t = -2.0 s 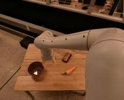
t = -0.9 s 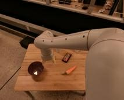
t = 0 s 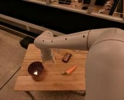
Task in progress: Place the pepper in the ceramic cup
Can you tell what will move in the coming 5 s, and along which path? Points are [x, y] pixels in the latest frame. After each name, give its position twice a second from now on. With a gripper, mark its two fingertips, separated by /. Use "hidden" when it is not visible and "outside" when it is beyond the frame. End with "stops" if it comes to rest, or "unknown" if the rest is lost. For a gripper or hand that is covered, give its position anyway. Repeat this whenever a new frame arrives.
robot's right gripper: [43, 66]/[55, 65] [43, 66]/[55, 65] [43, 66]/[55, 65] [43, 66]/[55, 65] [43, 66]/[55, 65] [43, 66]/[55, 65] [43, 66]/[55, 65] [47, 61]/[58, 61] [54, 58]/[64, 60] [59, 62]/[69, 66] [63, 66]/[72, 70]

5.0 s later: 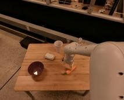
orange pepper: [70, 70] [70, 70] [69, 71] [69, 70] [69, 68] [67, 62] [66, 53] [65, 44] [64, 39] [62, 36] [60, 37]
robot's right gripper: [63, 66]/[72, 70] [65, 67]/[73, 71] [66, 68]/[73, 72] [69, 69]/[70, 70] [69, 67]/[70, 67] [68, 61]/[69, 61] [67, 53]/[67, 53] [65, 42]/[66, 42] [63, 34]/[64, 34] [61, 35]/[62, 35] [60, 35]/[60, 35]

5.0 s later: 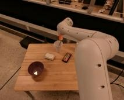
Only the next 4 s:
orange pepper: [60, 37] [59, 39] [59, 40] [59, 42] [58, 43] stops
robot's right gripper: [60, 35]/[60, 35] [59, 38]/[59, 38] [58, 39]/[59, 39] [58, 41]/[59, 41] [56, 43]/[59, 42] [53, 44]/[62, 41] [53, 43]/[63, 40] [53, 42]/[63, 39] [55, 42]/[66, 38]

